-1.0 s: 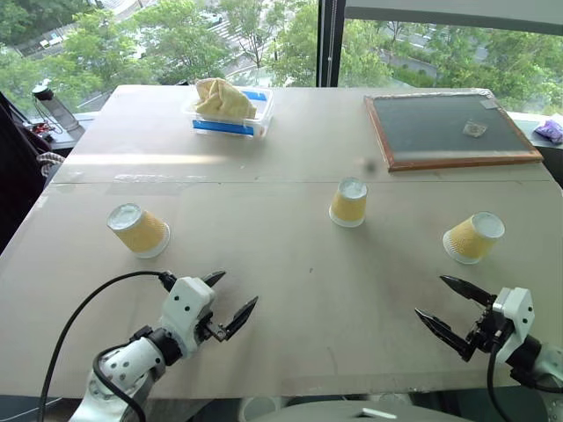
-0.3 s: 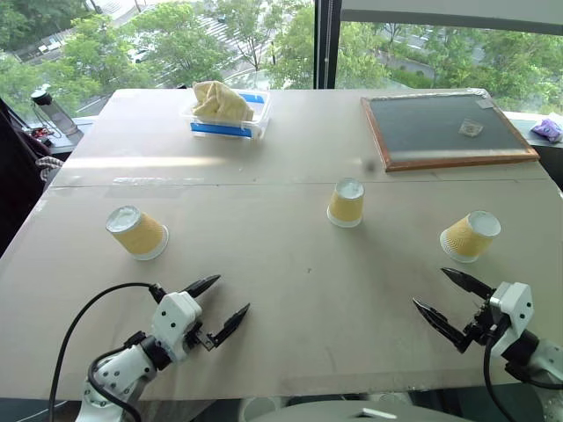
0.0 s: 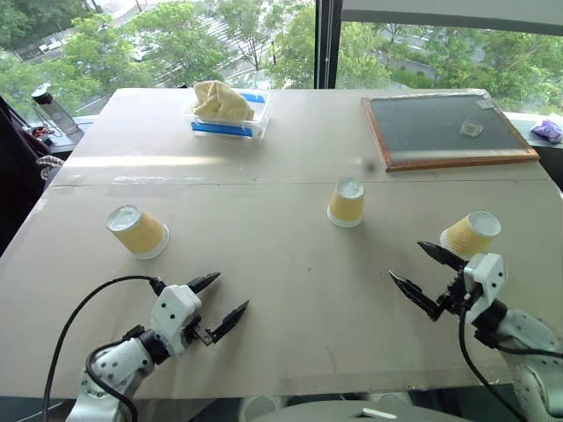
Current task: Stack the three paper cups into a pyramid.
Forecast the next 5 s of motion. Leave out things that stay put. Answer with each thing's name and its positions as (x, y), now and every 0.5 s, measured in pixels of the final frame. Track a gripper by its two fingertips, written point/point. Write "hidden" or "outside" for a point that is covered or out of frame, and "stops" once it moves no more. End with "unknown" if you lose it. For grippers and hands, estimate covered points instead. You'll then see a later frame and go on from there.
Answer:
yellow paper cup: (347, 202) (348, 200) (342, 200) (296, 221) (304, 222) stops
yellow paper cup: (473, 237) (473, 237) (473, 237) (473, 237) (473, 237) (473, 237) (466, 235) (418, 226) (347, 220) stops
left gripper: (221, 273)/(249, 300) (229, 222)/(245, 262) (228, 207)/(246, 246) (210, 215)/(232, 251) (283, 200)/(296, 243) (311, 193)/(318, 239) (305, 192)/(314, 237) (268, 200)/(283, 238) (230, 202)/(253, 237) (226, 186)/(253, 221) (111, 222)/(167, 216)
right gripper: (417, 242)/(389, 270) (356, 176)/(332, 199) (348, 179)/(322, 193) (295, 192)/(274, 224) (414, 208)/(381, 240) (519, 215)/(467, 221) (491, 221)/(453, 225) (435, 210)/(408, 220) (359, 202)/(336, 220) (362, 206)/(336, 232) (401, 223)/(386, 267)

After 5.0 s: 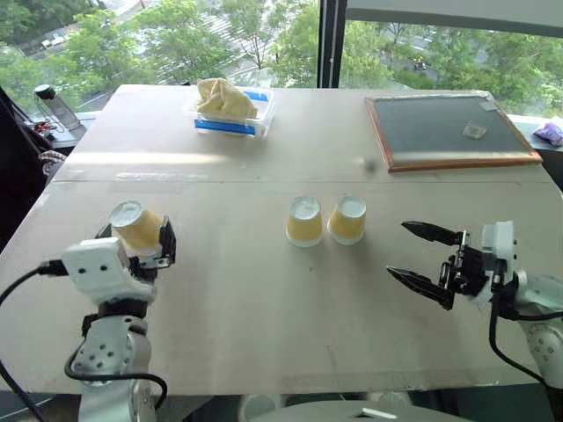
yellow paper cup: (139, 231) (148, 224) (183, 181) (219, 137) (278, 132) (325, 182) (326, 186) (328, 190) stops
left gripper: (111, 222)/(167, 216) (111, 232)/(165, 225) (150, 180)/(197, 175) (190, 128)/(230, 125) (262, 115)/(294, 124) (331, 156)/(344, 182) (332, 160)/(346, 186) (333, 164)/(347, 189) (333, 157)/(348, 192) (309, 148)/(326, 184) (275, 149)/(295, 180)
right gripper: (401, 223)/(386, 267) (398, 222)/(386, 274) (412, 216)/(395, 264) (427, 210)/(403, 255) (449, 218)/(418, 258) (470, 232)/(431, 269) (468, 234)/(432, 274) (469, 236)/(434, 279) (468, 238)/(435, 282) (467, 239)/(436, 284) (468, 240)/(441, 284)

